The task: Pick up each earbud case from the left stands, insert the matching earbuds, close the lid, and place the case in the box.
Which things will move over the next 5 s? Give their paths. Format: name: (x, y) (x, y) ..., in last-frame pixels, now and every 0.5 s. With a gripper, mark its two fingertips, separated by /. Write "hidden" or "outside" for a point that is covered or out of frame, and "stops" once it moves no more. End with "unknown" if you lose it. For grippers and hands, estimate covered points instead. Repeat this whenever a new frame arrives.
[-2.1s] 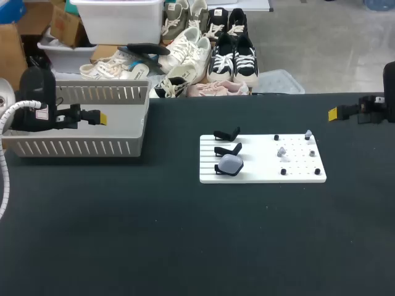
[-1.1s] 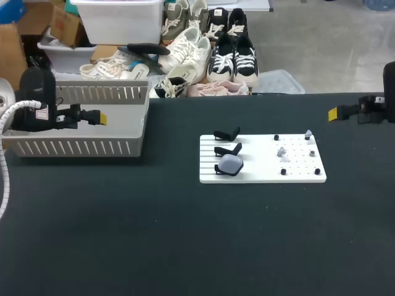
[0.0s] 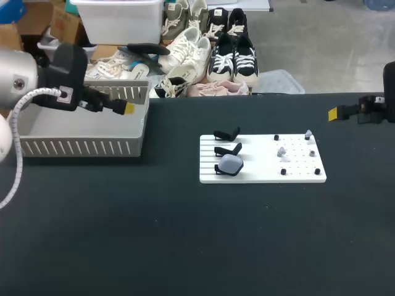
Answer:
robot's left gripper: (108, 99)/(132, 109) (135, 96)/(148, 116) (168, 110)/(172, 134) (191, 126)/(191, 152) (203, 134)/(202, 160) (210, 144)/(210, 169) (214, 151)/(215, 174) (217, 154)/(219, 171) (222, 158)/(223, 172) (224, 159)/(225, 171) (225, 161)/(226, 172)

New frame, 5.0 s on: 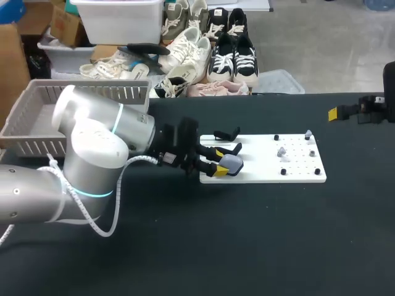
lavender earbud case: (230, 164) (231, 164) (231, 163) (230, 152) (232, 144) (231, 143) (231, 144) (233, 145) (235, 146) (237, 147) (239, 148)
robot's left gripper: (225, 161)/(226, 172) (226, 161)/(227, 170) (227, 162)/(228, 170) (227, 152)/(228, 159) (229, 143)/(229, 152) (227, 142)/(228, 151) (227, 142)/(228, 151) (233, 143)/(233, 153) (237, 144)/(238, 153) stops
robot's right gripper: (331, 117)/(358, 119) (331, 117)/(358, 119) (331, 117)/(358, 119) (331, 117)/(358, 119) (331, 117)/(358, 119) (331, 117)/(358, 119) (331, 117)/(358, 119) (332, 116)/(359, 119) (320, 130)/(345, 125) (301, 145)/(327, 136) (280, 153)/(306, 142)

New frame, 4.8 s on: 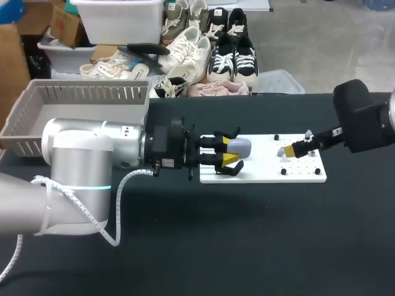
robot's right gripper: (288, 152)/(313, 141) (270, 155)/(296, 143) (255, 158)/(282, 145) (247, 158)/(274, 145) (244, 156)/(271, 144) (243, 154)/(270, 142) (243, 149)/(270, 138) (253, 130)/(281, 117) (289, 128)/(319, 112) (295, 130)/(328, 113) (297, 135)/(329, 119)

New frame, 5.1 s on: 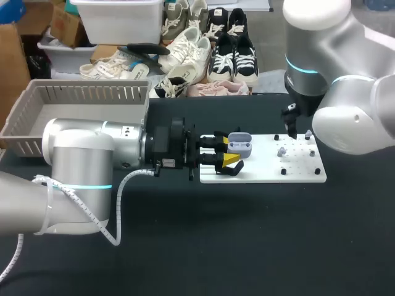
lavender earbud: (308, 134) (308, 134) (308, 134) (308, 134) (308, 134) hidden hidden hidden hidden (317, 136) (319, 138)
robot's right gripper: (297, 135)/(329, 120) (302, 133)/(320, 125) (304, 135)/(319, 129) (305, 137)/(318, 131) (305, 137)/(317, 132) (307, 136)/(314, 133) (308, 136)/(313, 134) (309, 134)/(314, 132) (314, 130)/(319, 128) (315, 138)/(321, 136) (316, 137)/(322, 135)

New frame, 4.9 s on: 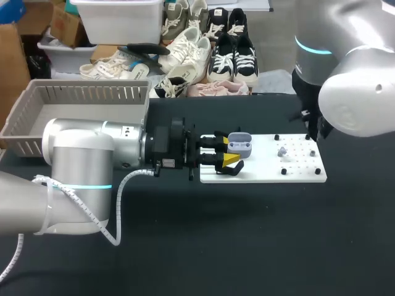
lavender earbud: (319, 138) (319, 138) (318, 138) (316, 138) (313, 137) (305, 134) (292, 132) (275, 136) (271, 135) (261, 135) (250, 136)
robot's right gripper: (316, 137)/(322, 135) (317, 130)/(323, 129) (317, 138)/(324, 139) (317, 141)/(323, 143) (312, 138)/(318, 140) (306, 127)/(312, 129) (291, 132)/(298, 133) (273, 137)/(280, 138) (271, 136)/(278, 137) (262, 137)/(269, 140) (247, 137)/(253, 140)

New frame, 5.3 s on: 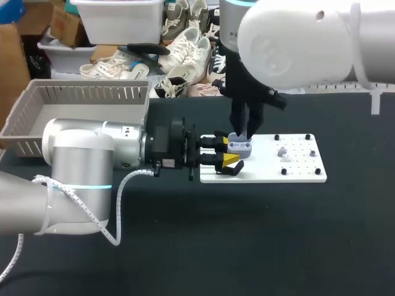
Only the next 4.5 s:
lavender earbud: (244, 136) (243, 135) (242, 138) (242, 140) (242, 140) (242, 141) (243, 143) (243, 145) stops
robot's right gripper: (243, 136)/(250, 138) (241, 135)/(248, 137) (242, 139)/(248, 141) (241, 139)/(248, 141) (241, 140)/(247, 142) (242, 141)/(248, 143) (242, 143)/(248, 145) (242, 145)/(248, 146) (238, 141)/(250, 145) (250, 130)/(263, 134)

